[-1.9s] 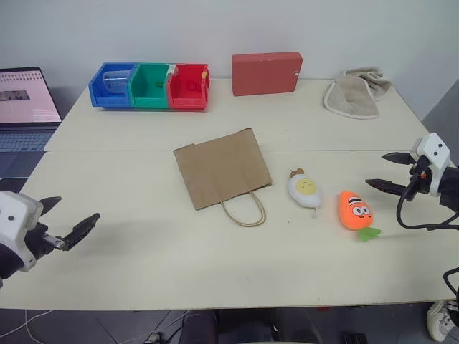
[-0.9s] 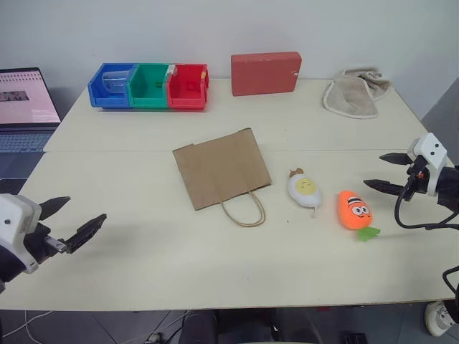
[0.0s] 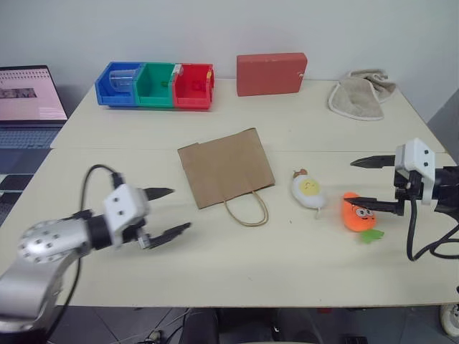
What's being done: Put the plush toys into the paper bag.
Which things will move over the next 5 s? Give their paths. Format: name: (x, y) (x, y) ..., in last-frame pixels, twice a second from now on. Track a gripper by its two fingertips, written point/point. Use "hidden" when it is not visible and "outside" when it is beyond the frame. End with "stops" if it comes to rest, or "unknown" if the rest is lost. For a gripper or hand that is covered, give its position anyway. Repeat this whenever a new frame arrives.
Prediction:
brown paper bag: (224, 169) (226, 169) (228, 170) (229, 170) (230, 168) (230, 166) (229, 163) (227, 159) stops
left gripper: (174, 191)/(191, 224) (205, 202)/(217, 224) (236, 214)/(242, 225) (252, 208)/(255, 212) (250, 181)/(254, 186) (250, 174)/(253, 178) (245, 146)/(247, 150) (238, 112)/(241, 116) (238, 107)/(240, 110) (249, 138)/(252, 142) (249, 140)/(252, 144)
right gripper: (350, 164)/(344, 199) (346, 178)/(338, 214) (342, 192)/(333, 229) (330, 210)/(324, 235) (269, 202)/(266, 208) (241, 190)/(239, 193) (239, 189)/(236, 192) (240, 190)/(237, 193) (242, 189)/(238, 193) (245, 180)/(241, 191) (316, 181)/(305, 214)

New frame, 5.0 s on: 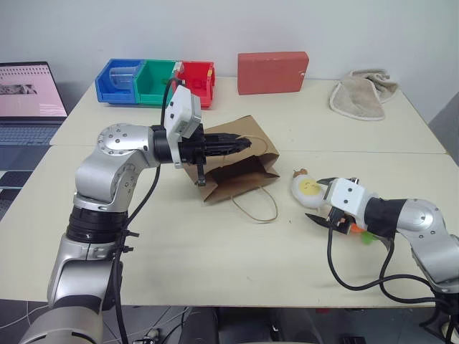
brown paper bag: (229, 158) (229, 158) (230, 158) (232, 161) (231, 161) (232, 163) (236, 168) stops
fried egg plush toy: (306, 191) (306, 189) (271, 193) (243, 178) (228, 174) (224, 177) stops
orange carrot plush toy: (359, 214) (359, 214) (359, 214) (359, 214) (359, 214) (359, 214) (359, 214) (359, 214) (358, 211) (277, 204) (250, 178)
left gripper: (249, 140)/(252, 144) (245, 142)/(247, 145) (246, 135)/(249, 139) (250, 135)/(252, 138) (251, 134)/(254, 137) (254, 135)/(257, 139) (256, 153)/(259, 156) (255, 160)/(257, 163) (248, 155)/(250, 158) (255, 146)/(257, 150) (257, 149)/(260, 153)
right gripper: (316, 181)/(305, 214) (313, 192)/(311, 200) (282, 194)/(281, 203) (249, 178)/(248, 187) (229, 170)/(227, 179) (248, 172)/(242, 199) (324, 176)/(312, 211) (363, 199)/(353, 226) (361, 207)/(359, 214) (284, 199)/(283, 209) (252, 173)/(250, 179)

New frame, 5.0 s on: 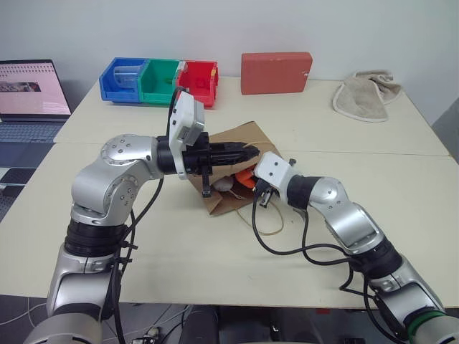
brown paper bag: (235, 167) (236, 166) (236, 165) (234, 166) (234, 166) (244, 164) (260, 161) (263, 161) stops
fried egg plush toy: (223, 180) (224, 180) (224, 179) (223, 180) (223, 180) (232, 176) (246, 170) hidden hidden hidden hidden
orange carrot plush toy: (250, 178) (248, 176) (246, 173) (244, 174) (245, 174) (254, 166) (268, 154) (272, 152) stops
left gripper: (257, 149)/(260, 153) (256, 148)/(258, 151) (255, 146)/(257, 150) (255, 144)/(257, 147) (253, 143)/(256, 146) (255, 124)/(257, 128) (258, 96)/(260, 100) (241, 94)/(251, 115) (214, 122)/(229, 149) (213, 147)/(229, 171) (226, 149)/(240, 176)
right gripper: (252, 173)/(250, 179) (254, 167)/(247, 187) (255, 162)/(245, 195) (279, 185)/(265, 214) (276, 201)/(270, 210) (284, 182)/(282, 185) (302, 144)/(300, 147) (315, 122)/(313, 125) (324, 130)/(317, 154) (315, 149)/(308, 189) (314, 156)/(309, 197)

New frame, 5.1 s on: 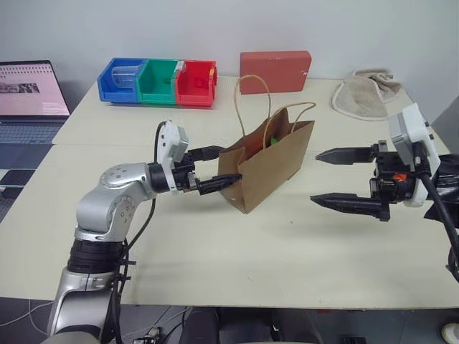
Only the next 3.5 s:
brown paper bag: (264, 161) (264, 161) (268, 163) (270, 166) (290, 181) (293, 187) stops
left gripper: (228, 149)/(242, 176) (237, 147)/(257, 166) (247, 160)/(252, 163) (244, 160)/(247, 163) (259, 168)/(262, 171) (258, 171)/(261, 178) (223, 162)/(231, 187) (159, 161)/(174, 186)
right gripper: (315, 158)/(310, 198) (311, 161)/(305, 204) (305, 162)/(298, 204) (323, 150)/(310, 191) (385, 165)/(364, 203) (381, 167)/(359, 206) (390, 155)/(368, 191) (409, 140)/(390, 177)

